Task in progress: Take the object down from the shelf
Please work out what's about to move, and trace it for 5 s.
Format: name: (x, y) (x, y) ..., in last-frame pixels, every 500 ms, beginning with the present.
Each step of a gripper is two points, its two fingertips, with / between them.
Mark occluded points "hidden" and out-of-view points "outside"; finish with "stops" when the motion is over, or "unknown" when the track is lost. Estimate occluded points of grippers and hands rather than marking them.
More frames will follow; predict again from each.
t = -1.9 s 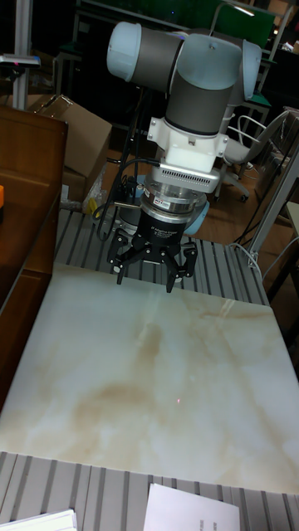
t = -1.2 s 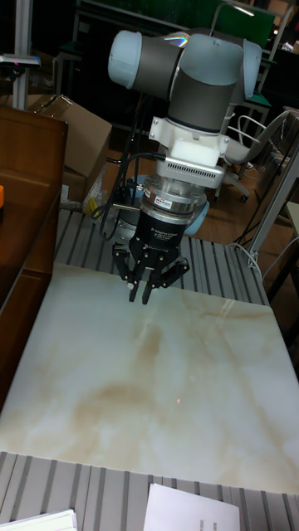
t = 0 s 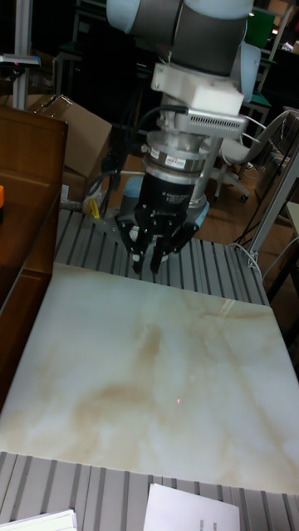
black two-finger gripper: (137, 273)/(155, 273) (126, 247)/(147, 245) (104, 223)/(131, 218) (84, 207)/(113, 200) (64, 199)/(93, 190) (42, 195)/(70, 181) (28, 191)/(53, 175) (0, 183)/(24, 167) (0, 187)/(22, 171) (1, 189)/(24, 174) (1, 192)/(18, 177)

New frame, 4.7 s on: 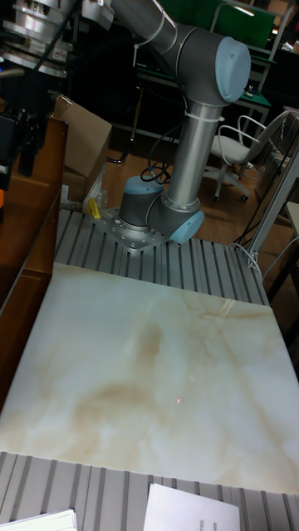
orange and black box with red button: (1, 203) (1, 203) (1, 203) (1, 203) (1, 203) (1, 202) (1, 202) (7, 194) (13, 185) (21, 179) (36, 178)
black two-finger gripper: (1, 189)/(25, 175) (1, 194)/(14, 178) (0, 198)/(2, 182) (0, 203)/(0, 186) (0, 206)/(0, 188) (0, 208)/(0, 190) (0, 210)/(0, 192) (3, 200)/(14, 183) (6, 191)/(27, 173) (11, 183)/(41, 167) (23, 182)/(60, 167)

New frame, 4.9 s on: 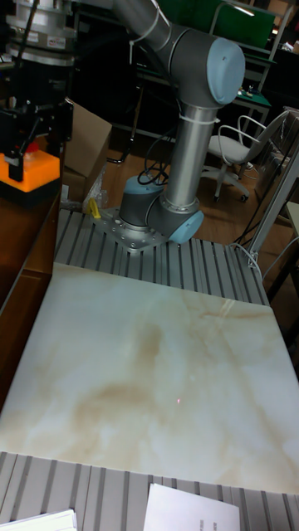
orange and black box with red button: (28, 175) (66, 189) (104, 203) (129, 222) (146, 245) (156, 266) (160, 286) (165, 304) (170, 313) (175, 322) (178, 333)
black two-finger gripper: (16, 180)/(52, 164) (52, 193)/(92, 178) (88, 206)/(131, 193) (112, 225)/(157, 213) (128, 248)/(173, 237) (137, 269)/(182, 261) (142, 289)/(186, 283) (146, 308)/(190, 304) (150, 317)/(194, 314) (155, 327)/(198, 325) (159, 336)/(202, 336)

